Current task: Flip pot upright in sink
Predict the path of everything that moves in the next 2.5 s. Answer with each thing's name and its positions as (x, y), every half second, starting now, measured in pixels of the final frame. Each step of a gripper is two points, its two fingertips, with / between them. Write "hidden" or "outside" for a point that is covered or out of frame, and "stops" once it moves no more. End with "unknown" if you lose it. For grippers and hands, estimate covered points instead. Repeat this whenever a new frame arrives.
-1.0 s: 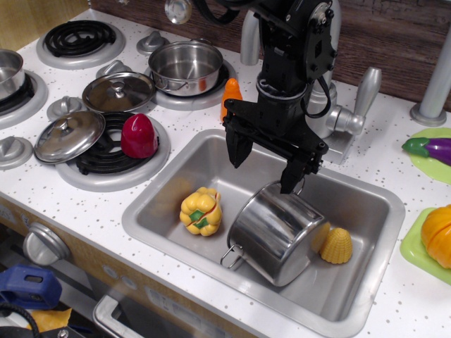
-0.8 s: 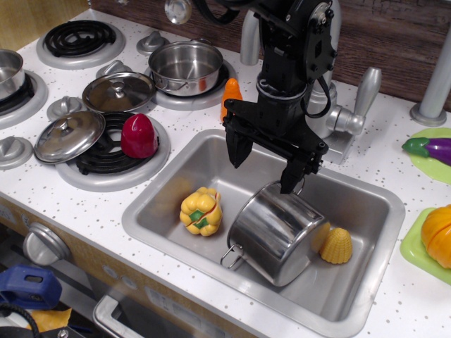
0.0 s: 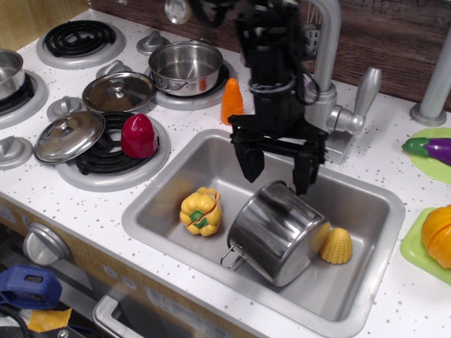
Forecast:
tall steel pot: (277, 233) (277, 234) (278, 236) (272, 242) (243, 215) (251, 222)
black robot gripper: (252, 182)/(301, 194) (246, 195)/(295, 202) (250, 209)/(302, 214) (275, 217)/(295, 222) (272, 208)/(283, 215) (270, 215)/(286, 223)

